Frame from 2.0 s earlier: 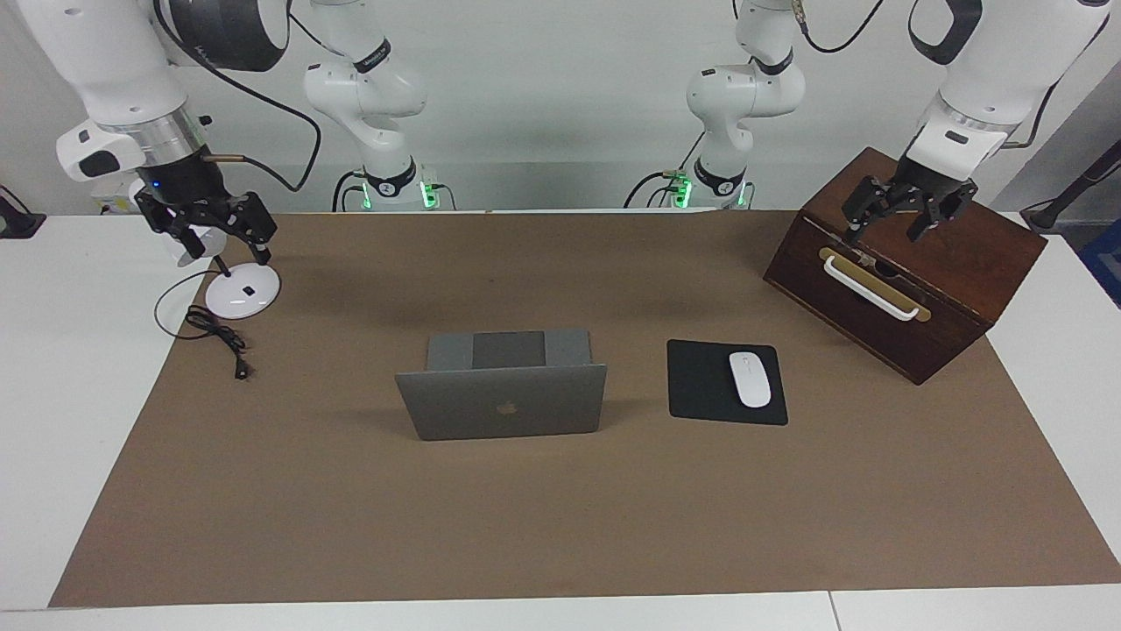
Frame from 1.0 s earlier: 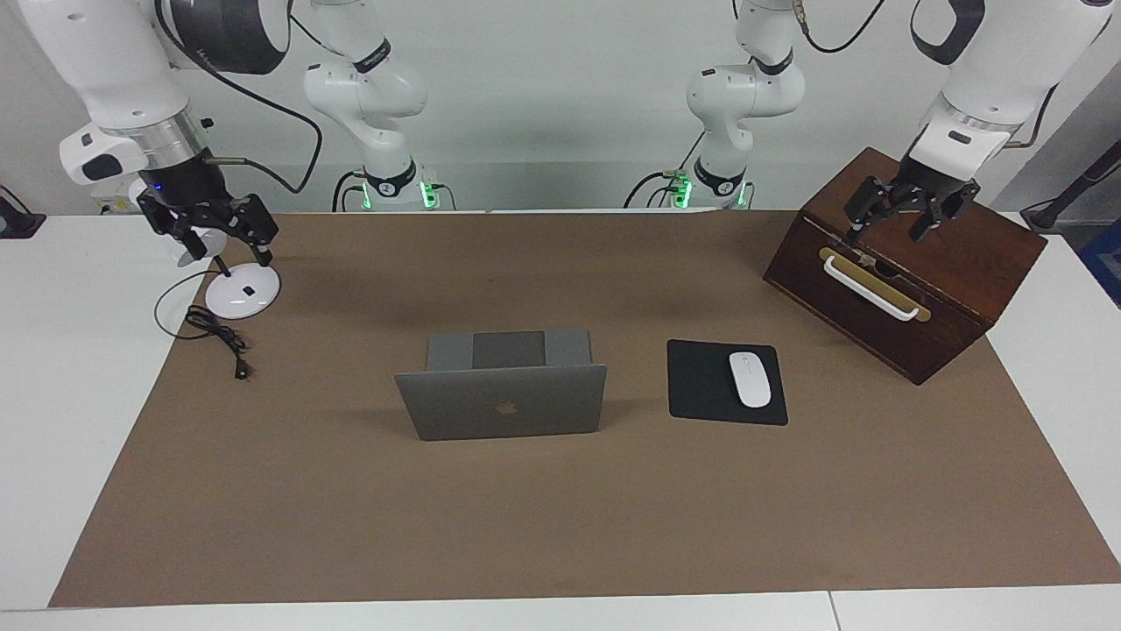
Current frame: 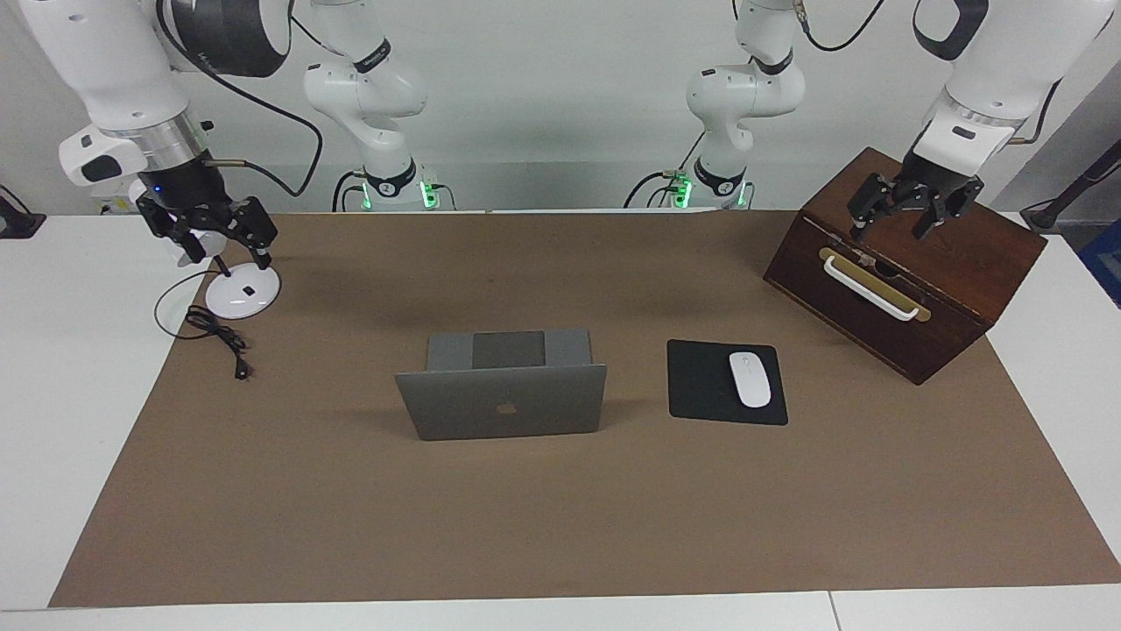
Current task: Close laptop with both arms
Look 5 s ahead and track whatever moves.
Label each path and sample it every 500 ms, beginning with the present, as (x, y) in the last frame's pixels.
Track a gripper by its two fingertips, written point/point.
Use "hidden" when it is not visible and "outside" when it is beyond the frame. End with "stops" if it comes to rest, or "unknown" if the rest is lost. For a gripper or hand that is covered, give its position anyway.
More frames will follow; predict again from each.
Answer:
robot's left gripper: (861, 236)/(917, 233) (862, 235)/(917, 232) (875, 240)/(896, 239) (885, 240)/(885, 240) (882, 257)/(882, 257) (823, 279)/(823, 279) (749, 278)/(749, 278) (693, 281)/(693, 281) (648, 295)/(649, 295) (612, 314)/(612, 314) (594, 324)/(595, 325)
robot's right gripper: (202, 260)/(263, 266) (193, 268)/(255, 274) (187, 304)/(240, 308) (208, 319)/(220, 320) (213, 320)/(214, 320) (228, 325)/(229, 325) (298, 324)/(299, 324) (363, 334)/(364, 334) (433, 342)/(434, 342) (473, 351)/(474, 351) (518, 330)/(518, 330)

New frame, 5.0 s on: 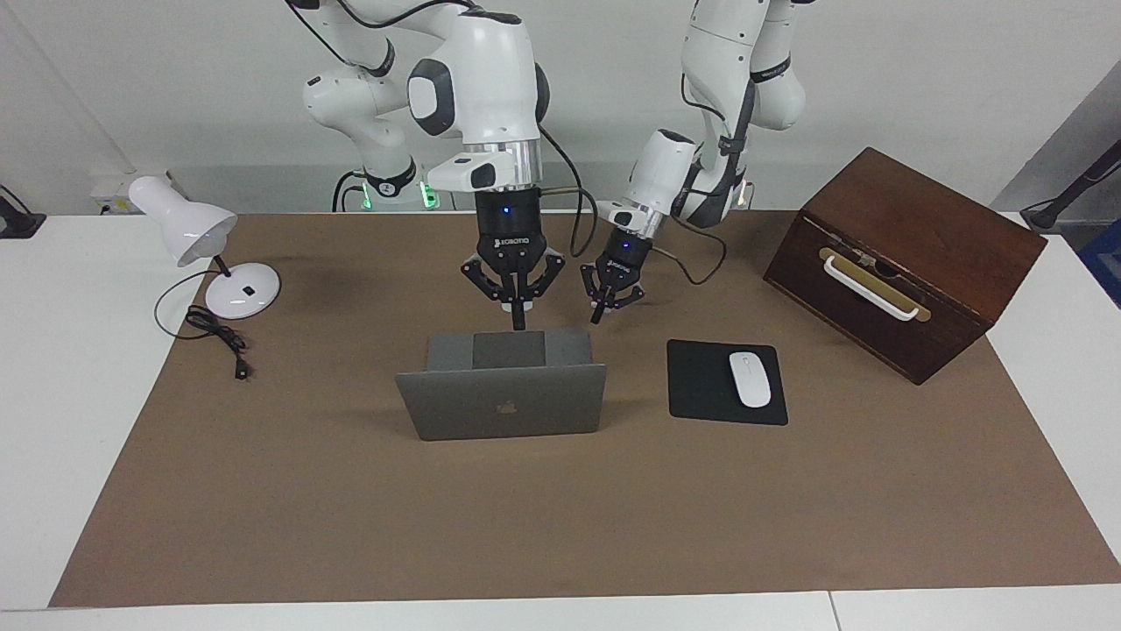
robot's left gripper: (595, 324)/(596, 324) (586, 334)/(586, 334) (586, 341)/(587, 341) (584, 345)/(584, 345) stops
robot's right gripper: (519, 330)/(519, 330) (491, 354)/(492, 354) (486, 375)/(487, 375) (490, 384)/(491, 384) (491, 390)/(492, 390) (496, 393)/(496, 392) (496, 393)/(496, 393) (490, 400)/(490, 400) (496, 397)/(496, 397) (502, 380)/(503, 380) (504, 367)/(504, 367)

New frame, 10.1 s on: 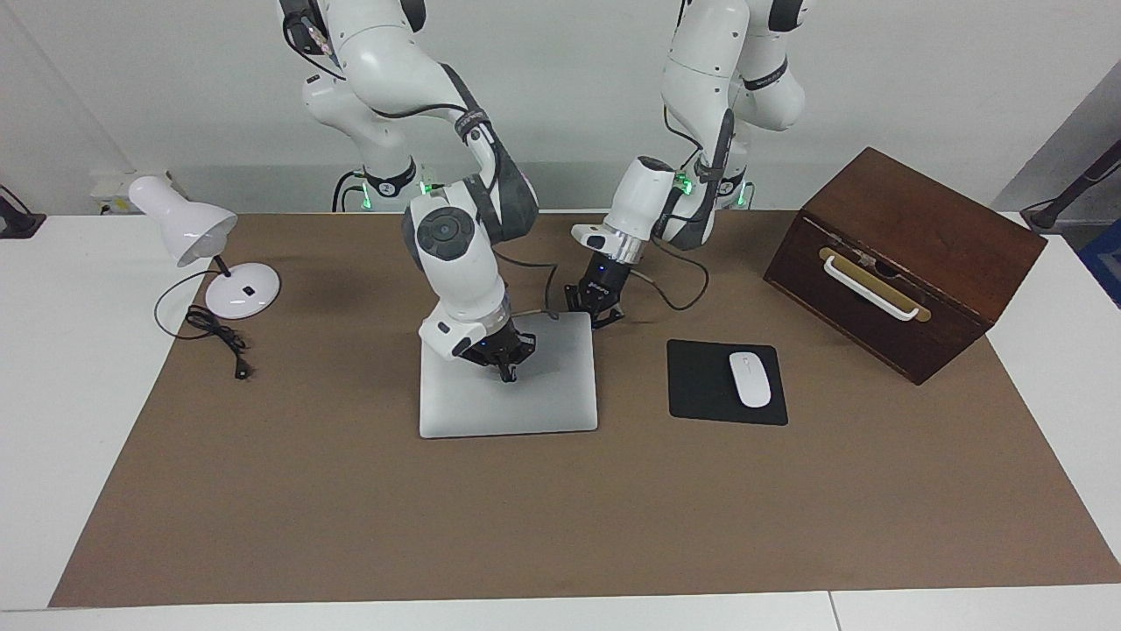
robot's left gripper: (577, 343)/(577, 343) (580, 345)/(581, 345) (599, 351)/(599, 351) (610, 327)/(611, 327) (640, 305)/(641, 305) (710, 267)/(711, 267) (785, 242)/(785, 242) (820, 227)/(849, 232) (853, 220)/(911, 224) (866, 231)/(924, 235) (863, 244)/(921, 248)
robot's right gripper: (507, 373)/(507, 373) (464, 361)/(464, 361) (374, 340)/(375, 340) (304, 295)/(318, 295) (210, 262)/(269, 262) (201, 246)/(268, 246) (202, 244)/(268, 245) (202, 243)/(268, 244) (204, 244)/(270, 244) (212, 247)/(276, 247) (215, 244)/(279, 244)

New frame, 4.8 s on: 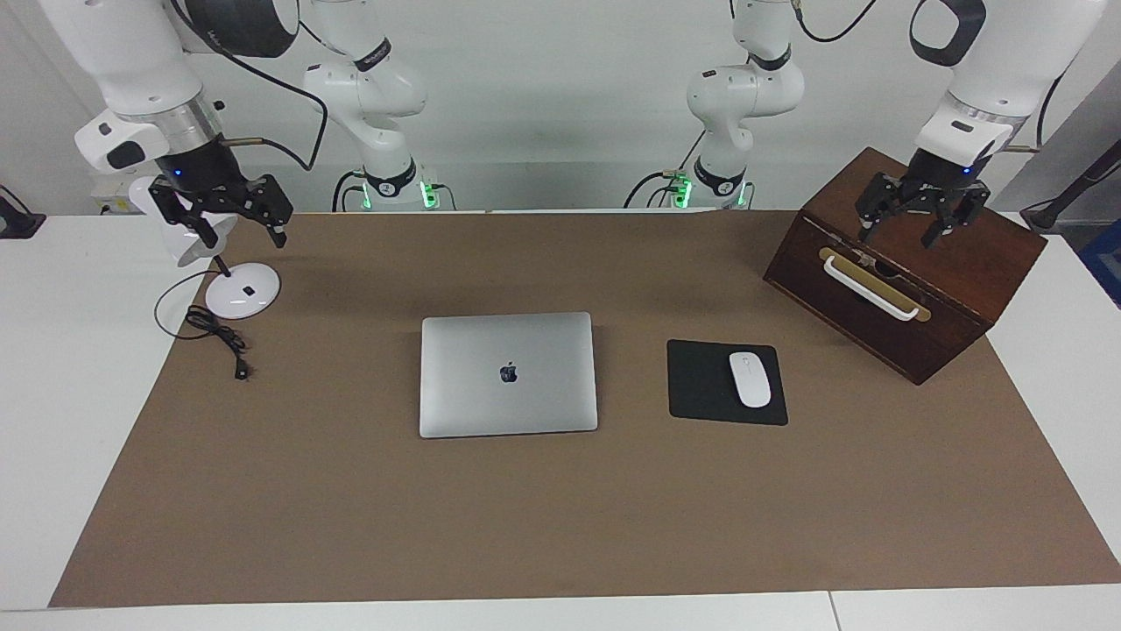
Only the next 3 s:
robot's left gripper: (868, 238)/(926, 242) (850, 249)/(907, 252) (849, 250)/(905, 250) (857, 236)/(915, 236) stops

